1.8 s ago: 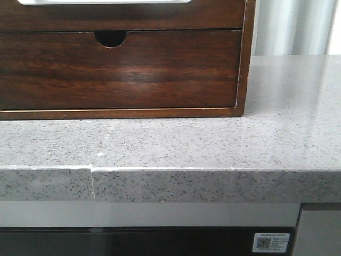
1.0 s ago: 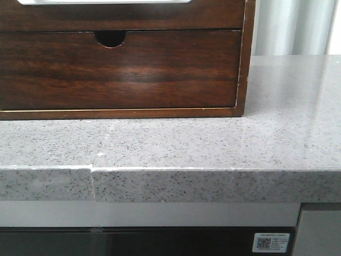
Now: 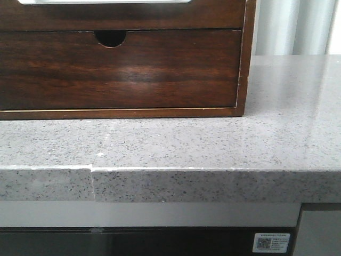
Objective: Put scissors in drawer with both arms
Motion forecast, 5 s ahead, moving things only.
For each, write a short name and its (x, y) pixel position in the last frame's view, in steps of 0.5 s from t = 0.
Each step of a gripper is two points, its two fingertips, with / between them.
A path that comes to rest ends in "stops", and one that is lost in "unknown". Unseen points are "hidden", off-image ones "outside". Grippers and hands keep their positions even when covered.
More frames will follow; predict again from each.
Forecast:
wooden drawer with white handle: (120, 15) (120, 15) (120, 15) (120, 15) (120, 15) (120, 15) (120, 15) (120, 15) (120, 15) (129, 18) (139, 22)
left gripper: outside outside outside outside outside outside (44, 18)/(39, 13) (52, 10)/(47, 5) (52, 6)/(48, 1) outside outside

